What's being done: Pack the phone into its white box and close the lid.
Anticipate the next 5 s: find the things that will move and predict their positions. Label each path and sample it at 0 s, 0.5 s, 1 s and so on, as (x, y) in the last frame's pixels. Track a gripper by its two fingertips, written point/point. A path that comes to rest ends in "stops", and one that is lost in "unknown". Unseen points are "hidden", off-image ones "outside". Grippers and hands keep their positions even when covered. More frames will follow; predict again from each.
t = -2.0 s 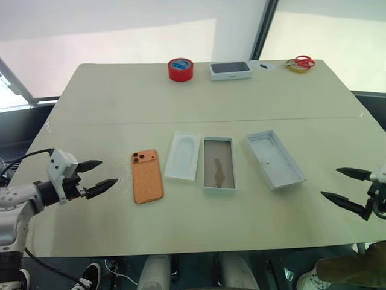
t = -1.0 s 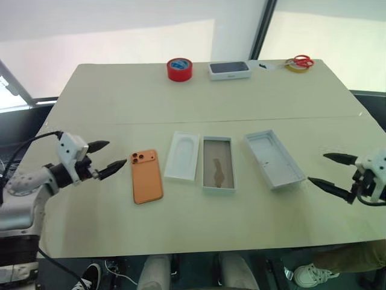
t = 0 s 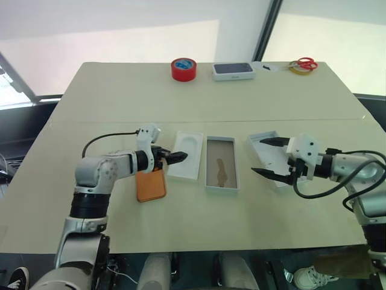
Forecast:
white insert tray: (183, 156) (185, 156) (189, 157) (188, 150) (186, 138) (198, 131) (212, 130) (218, 147) (218, 151) (215, 152) (214, 152)
white box base with brown interior: (220, 164) (220, 164) (220, 164) (220, 164) (218, 162) (215, 156) (213, 153) stops
left gripper: (171, 152)/(188, 155) (184, 156)/(188, 154) (179, 158)/(182, 156) (177, 153)/(179, 152) (174, 143)/(176, 141) (186, 138)/(188, 135) (200, 137)/(203, 134) (206, 151)/(210, 147) (201, 149)/(210, 146) (170, 138)/(181, 143) (160, 148)/(170, 161)
right gripper: (259, 141)/(250, 168) (259, 139)/(250, 167) (260, 138)/(250, 167) (221, 174)/(220, 205) (215, 184)/(213, 188) (231, 168)/(228, 177) (253, 150)/(247, 167) (257, 144)/(251, 160) (251, 143)/(245, 156) (224, 144)/(223, 147) (205, 156)/(204, 157)

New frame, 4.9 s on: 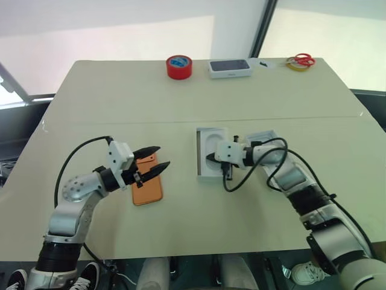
orange phone: (148, 176) (148, 176) (148, 176) (148, 176) (148, 176) (147, 174) (147, 172) (149, 170) (150, 164) (153, 157) (157, 150)
white insert tray: (215, 152) (207, 152) (207, 152) (207, 152) (207, 152) (207, 152) (207, 152) (207, 152) (207, 152) (207, 152) (203, 149)
white box base with brown interior: (213, 153) (207, 153) (207, 153) (207, 153) (207, 153) (207, 153) (207, 153) (207, 153) (207, 153) (207, 153) (203, 152)
left gripper: (161, 147)/(171, 161) (154, 148)/(165, 161) (148, 153)/(159, 162) (139, 166)/(147, 167) (134, 175)/(143, 169) (141, 174)/(149, 168) (147, 173)/(156, 167) (150, 173)/(154, 170) (150, 167)/(154, 165) (153, 160)/(156, 157) (158, 153)/(161, 150)
right gripper: (206, 156)/(206, 158) (200, 155)/(199, 156) (202, 149)/(201, 150) (179, 162)/(178, 164) (163, 171)/(163, 173) (163, 171)/(163, 173) (163, 171)/(163, 173) (165, 167)/(165, 170) (185, 164)/(184, 176) (203, 167)/(204, 185) (203, 168)/(202, 178)

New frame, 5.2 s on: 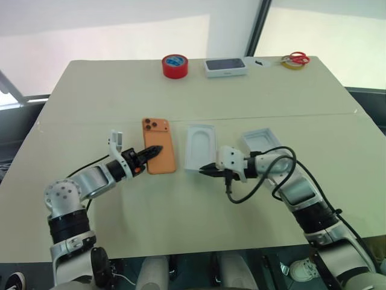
orange phone: (159, 146) (173, 144) (188, 147) (199, 151) (197, 153) (208, 155) (235, 156) stops
white insert tray: (200, 148) (196, 148) (197, 151) (197, 153) (197, 153) (208, 155) hidden hidden hidden hidden hidden
white box base with brown interior: (200, 150) (196, 150) (196, 153) (197, 155) (197, 155) (208, 156) (236, 158) stops
white box lid with orange phone picture: (270, 158) (272, 158) (274, 159) (276, 159) (276, 159) (276, 159) (285, 159) (293, 156) (296, 156) (295, 156) (287, 149)
left gripper: (160, 149)/(163, 146) (173, 145)/(179, 142) (187, 146)/(194, 142) (193, 147)/(202, 141) (173, 143)/(180, 138) (191, 155)/(192, 156) (218, 155)/(220, 156) (202, 152)/(205, 156) (173, 140)/(183, 158) (174, 141)/(181, 164) (179, 147)/(185, 167)
right gripper: (200, 168)/(198, 172) (207, 161)/(205, 169) (222, 153)/(218, 167) (233, 148)/(229, 164) (232, 149)/(229, 159) (225, 156)/(224, 158) (252, 156)/(252, 158) (264, 152)/(261, 157) (283, 141)/(269, 160) (276, 164)/(269, 175) (273, 159)/(270, 161)

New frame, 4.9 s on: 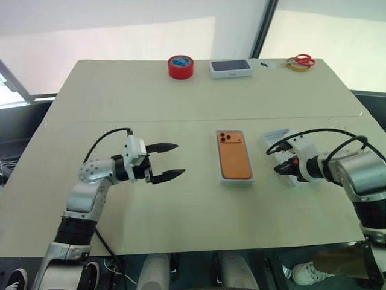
white box base with brown interior: (236, 158) (236, 158) (236, 158) (236, 158) (236, 158) (238, 158) (242, 158) (243, 158) (244, 158) (244, 158) hidden
white box lid with orange phone picture: (292, 156) (270, 120) (245, 134) (221, 148) (215, 153) (235, 157) (236, 157) (243, 155) stops
left gripper: (179, 146)/(186, 170) (182, 154)/(183, 155) (191, 156)/(192, 157) (200, 158)/(201, 159) (208, 156)/(209, 158) (233, 149)/(234, 150) (210, 162)/(212, 163) (222, 153)/(224, 154) (224, 151)/(226, 152) (232, 134)/(233, 136) (227, 145)/(234, 155)
right gripper: (276, 166)/(273, 169) (258, 132)/(256, 130) (237, 142)/(235, 140) (216, 151)/(214, 149) (211, 150)/(209, 148) (256, 143)/(253, 139) (261, 146)/(259, 147) (262, 148)/(260, 149) (260, 148)/(259, 149) (263, 130)/(262, 132) (257, 147)/(252, 153)

